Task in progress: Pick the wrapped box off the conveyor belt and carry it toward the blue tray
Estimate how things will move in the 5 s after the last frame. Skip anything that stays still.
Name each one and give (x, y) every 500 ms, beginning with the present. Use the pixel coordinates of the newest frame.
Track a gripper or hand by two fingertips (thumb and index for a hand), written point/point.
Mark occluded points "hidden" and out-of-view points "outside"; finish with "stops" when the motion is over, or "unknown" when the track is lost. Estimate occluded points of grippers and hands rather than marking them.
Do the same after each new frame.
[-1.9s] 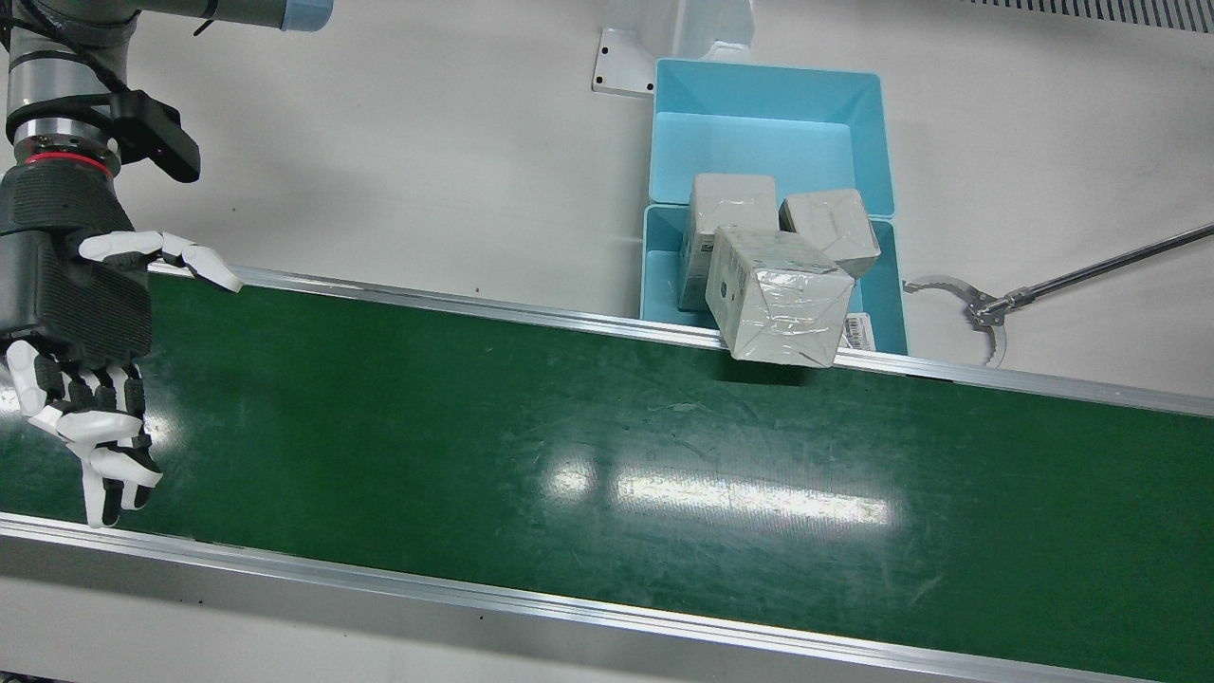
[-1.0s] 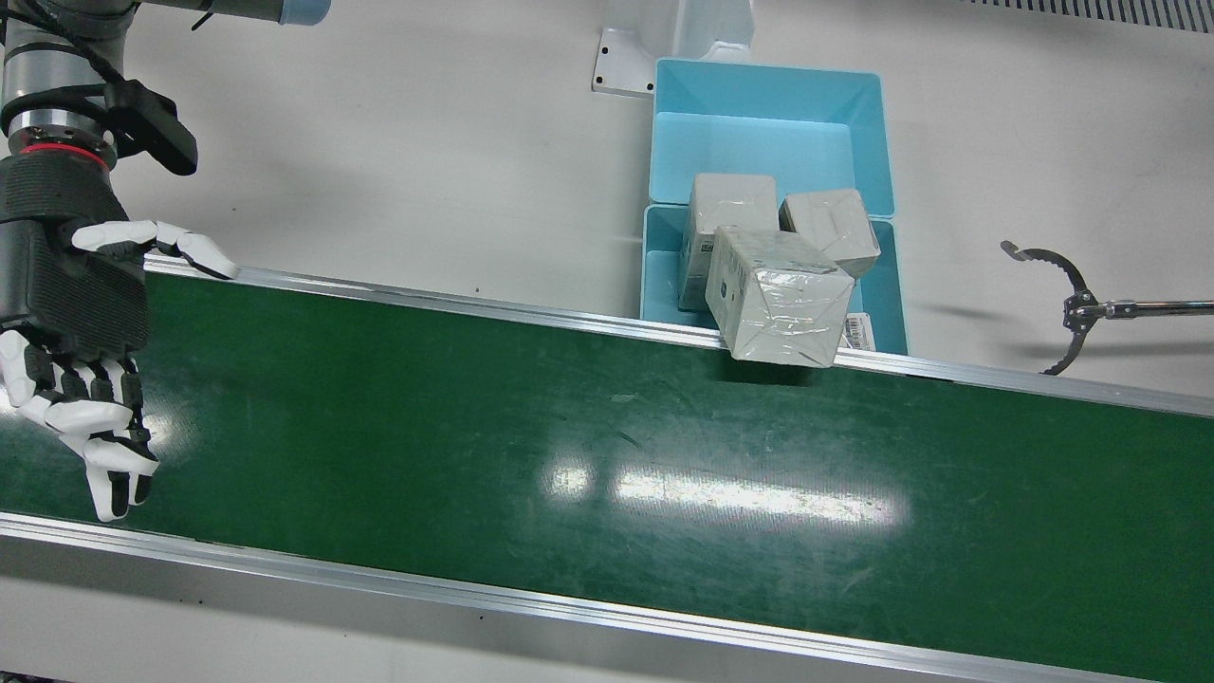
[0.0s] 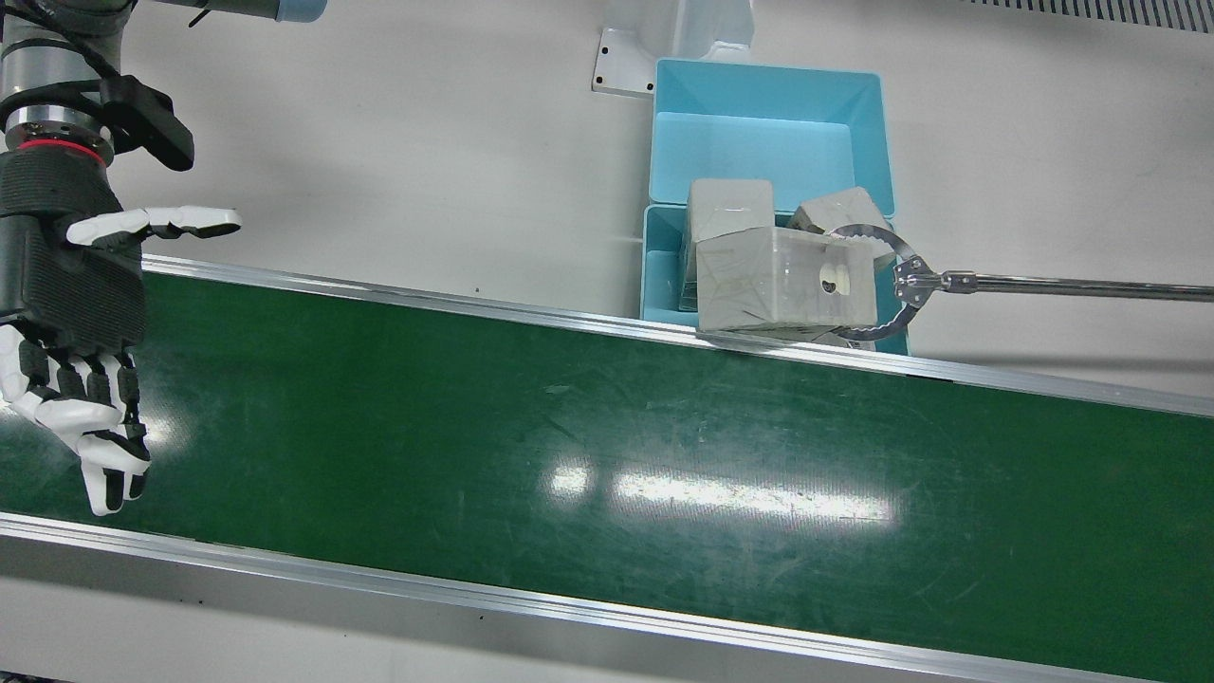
large wrapped box: (783, 285) (769, 296) (752, 298) (734, 298) (805, 333) (1022, 427) (1200, 503) (1184, 495) (1167, 487) (1143, 480) (1119, 473)
blue tray: (770, 154) (770, 154) (770, 154) (770, 154) (770, 154) (770, 154) (770, 154) (770, 154) (770, 160) (765, 201) (761, 242)
blue tray: (772, 292) (772, 292) (772, 292) (772, 292) (837, 298) (1008, 313) (1155, 325) (1178, 320) (1197, 315) stops
small grey box: (726, 243) (726, 243) (727, 242) (728, 240) (800, 243) (991, 252) (1150, 260) hidden hidden hidden hidden
small wrapped box: (840, 241) (856, 246) (852, 248) (842, 251) (895, 265) (1048, 300) (1176, 328) hidden hidden hidden hidden
metal reacher claw: (835, 231)/(833, 332) (879, 199)/(899, 329) (911, 197)/(932, 288) (940, 203)/(958, 237) (958, 207)/(973, 205) outside outside outside (1062, 26)/(1045, 128) (927, 87)/(906, 148) (792, 148)/(767, 168)
five-fingered robot hand: (239, 222)/(121, 417) (233, 205)/(121, 419) (232, 205)/(123, 417) (233, 211)/(126, 414) (234, 215)/(128, 411) (235, 216)/(131, 411) (240, 221)/(140, 409) (270, 247)/(186, 404) (299, 271)/(229, 400) (318, 278)/(259, 397) (336, 286)/(290, 395)

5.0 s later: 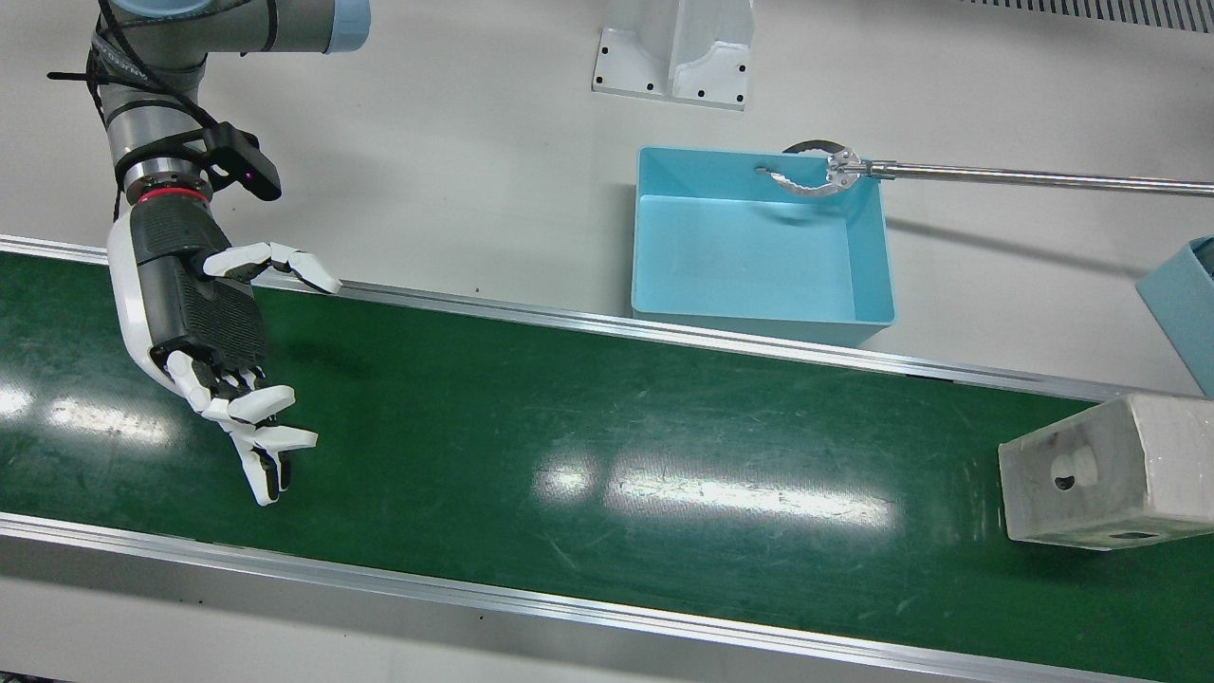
large wrapped box: (1117, 472) (1088, 466) (1057, 460) (1017, 455) (977, 451) (938, 445) (899, 440) (859, 433) (819, 427) (779, 421) (738, 416)
blue tray: (761, 245) (763, 268) (764, 286) stops
blue tray: (1197, 315) (1197, 315) (1197, 315) (1197, 315) (1197, 315) hidden hidden hidden hidden hidden (1155, 201)
metal reacher claw: (783, 152)/(759, 169) (841, 72)/(826, 115) (885, 9)/(877, 74) (873, 15)/(862, 81) (863, 21)/(850, 87) (863, 21)/(850, 87) (863, 21)/(850, 87) (863, 21)/(850, 87) (863, 21)/(850, 87) (863, 21)/(853, 83) (863, 21)/(857, 78)
five-fingered robot hand: (338, 286)/(292, 395) (352, 289)/(302, 407) (372, 289)/(318, 415) (412, 281)/(364, 403) (450, 277)/(407, 394) (476, 284)/(435, 404) (502, 292)/(464, 413) (500, 288)/(463, 423) (488, 281)/(454, 432) (497, 296)/(462, 437) (506, 312)/(472, 442)

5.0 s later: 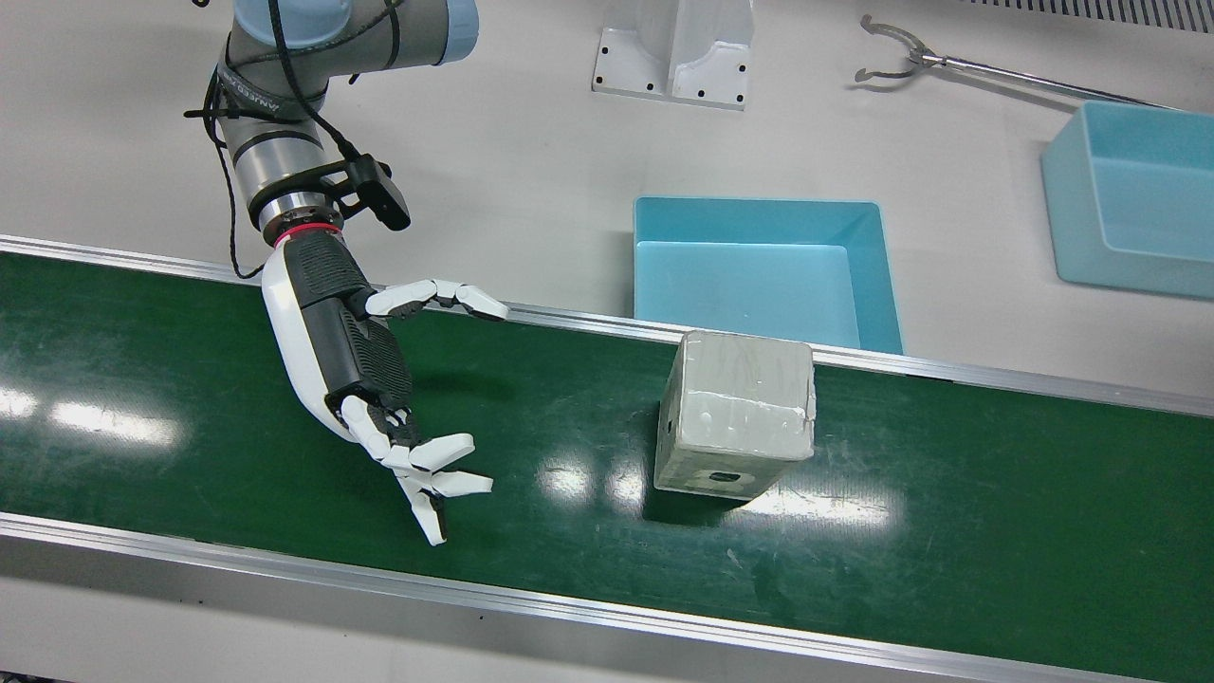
large wrapped box: (736, 415) (696, 410) (653, 405) (610, 399) (569, 393) (529, 388) (499, 376) (521, 333) (544, 291) (658, 224) (783, 167)
blue tray: (1155, 201) (1152, 201) (1151, 201) (1151, 201) (1104, 189) (1021, 168) (946, 150) (908, 152) (871, 155) (832, 156) (806, 156)
metal reacher claw: (863, 21)/(857, 78) (866, 15)/(895, 23) (900, 26)/(944, 1) (1075, 40)/(1097, 96) (1104, 57)/(1113, 168) (965, 80)/(981, 177) (843, 101)/(864, 186) (804, 115)/(827, 195) (765, 128)/(789, 204) (757, 139)/(776, 210) (768, 144)/(782, 212)
five-fingered robot hand: (506, 313)/(472, 442) (512, 310)/(480, 438) (514, 310)/(483, 439) (518, 311)/(488, 437) (518, 309)/(493, 435) (513, 306)/(493, 437) (511, 297)/(495, 431) (527, 255)/(504, 384) (543, 212)/(514, 338) (661, 154)/(611, 256) (795, 106)/(723, 182)

